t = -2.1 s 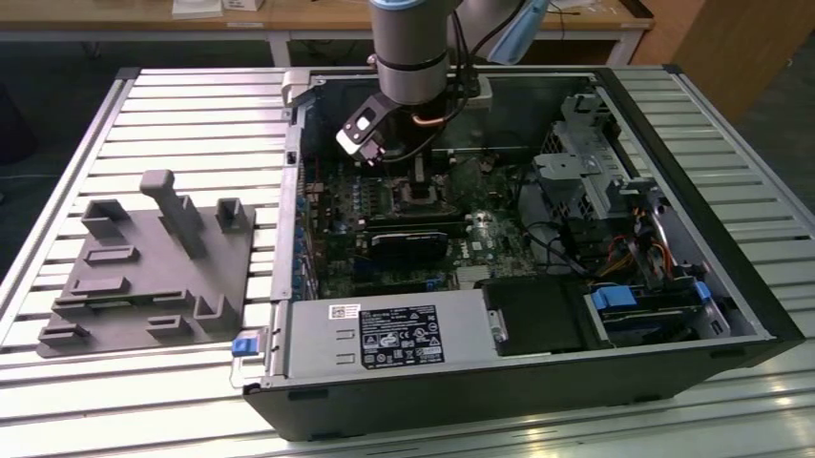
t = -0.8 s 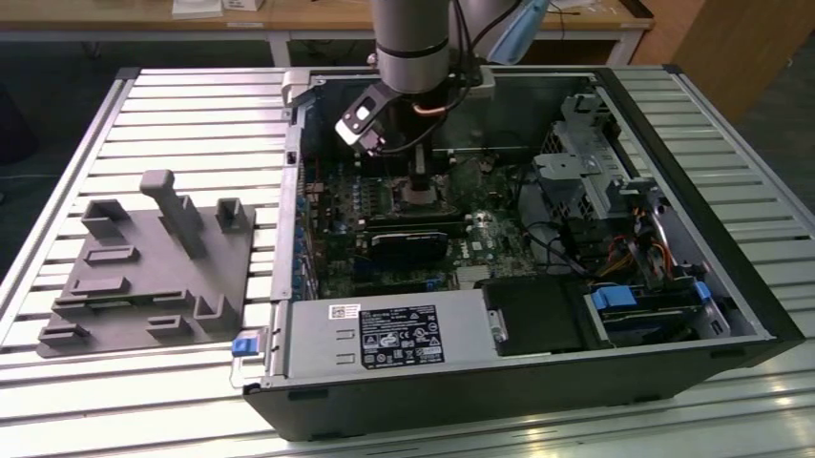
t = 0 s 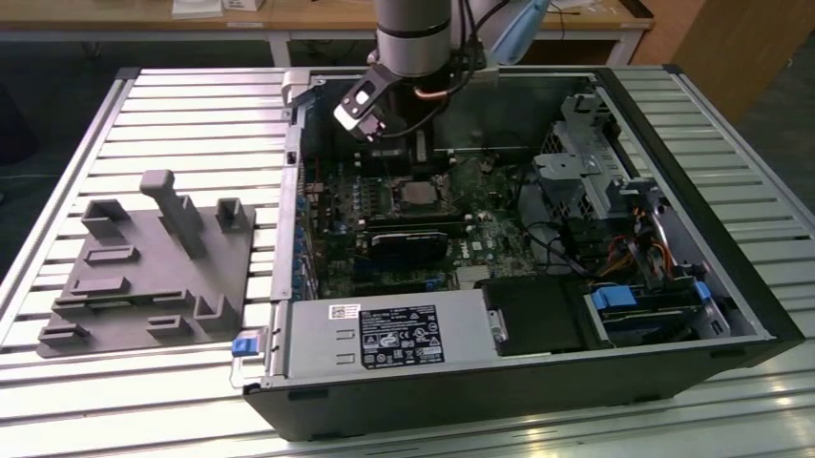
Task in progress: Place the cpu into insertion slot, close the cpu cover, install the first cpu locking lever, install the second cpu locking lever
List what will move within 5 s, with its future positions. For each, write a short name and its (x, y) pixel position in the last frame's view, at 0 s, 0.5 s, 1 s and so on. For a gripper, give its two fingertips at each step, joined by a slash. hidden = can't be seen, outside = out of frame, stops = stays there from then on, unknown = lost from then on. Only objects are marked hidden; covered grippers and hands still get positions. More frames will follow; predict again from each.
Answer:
gripper: (424, 186)/(424, 185) (425, 181)/(425, 180) (425, 179)/(425, 179) (425, 179)/(425, 179) (425, 179)/(425, 179) (425, 177)/(425, 177) (426, 174)/(426, 173) (426, 173)/(426, 173) (428, 173)/(428, 173) (436, 172)/(436, 172) (445, 172)/(445, 172)

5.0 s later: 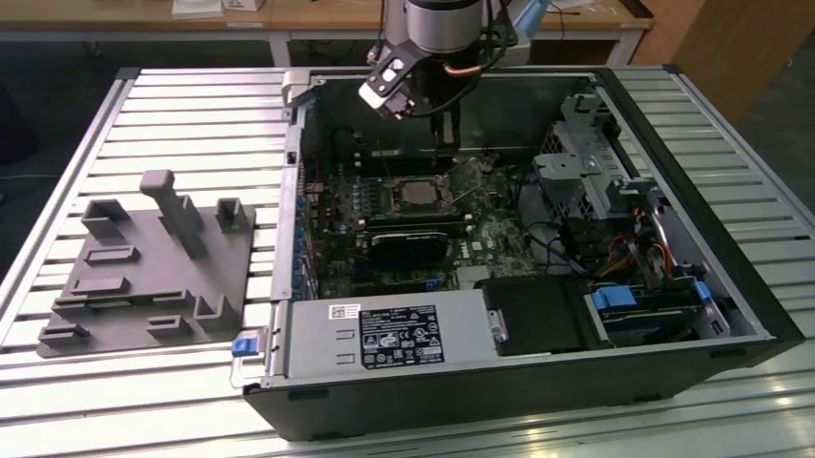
gripper: (445, 172)/(445, 172) (454, 171)/(454, 171) (465, 171)/(465, 170) (476, 170)/(476, 170) (485, 170)/(485, 169) (493, 169)/(493, 169) (496, 171)/(496, 171) (495, 178)/(495, 178) (494, 181)/(494, 180) stops

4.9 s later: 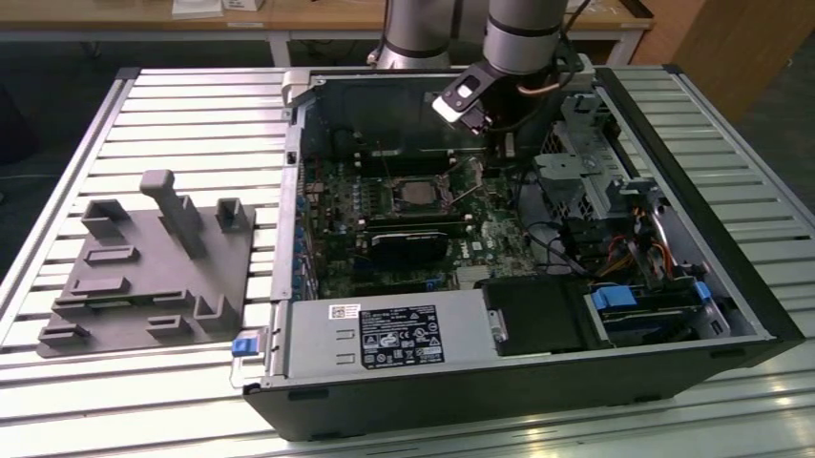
metal CPU socket cover: (465, 179) (461, 177) (457, 176) (456, 175) (452, 174) (446, 173) (439, 176) (433, 181) (427, 185) (420, 190) (419, 191)
gripper: (490, 181)/(490, 181) (481, 182)/(481, 182) (472, 182)/(472, 182) (471, 182)/(471, 182) (467, 183)/(467, 182) (461, 183)/(461, 183) (458, 183)/(458, 183) stops

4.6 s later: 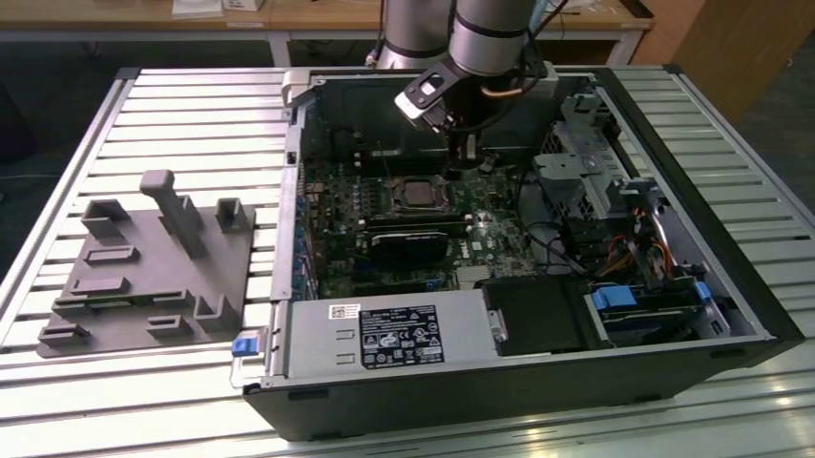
gripper: (452, 184)/(452, 184) (453, 185)/(453, 184) (449, 186)/(449, 185) (446, 186)/(446, 186) (442, 187)/(442, 186) (436, 188)/(436, 187) (430, 189)/(430, 188) stops

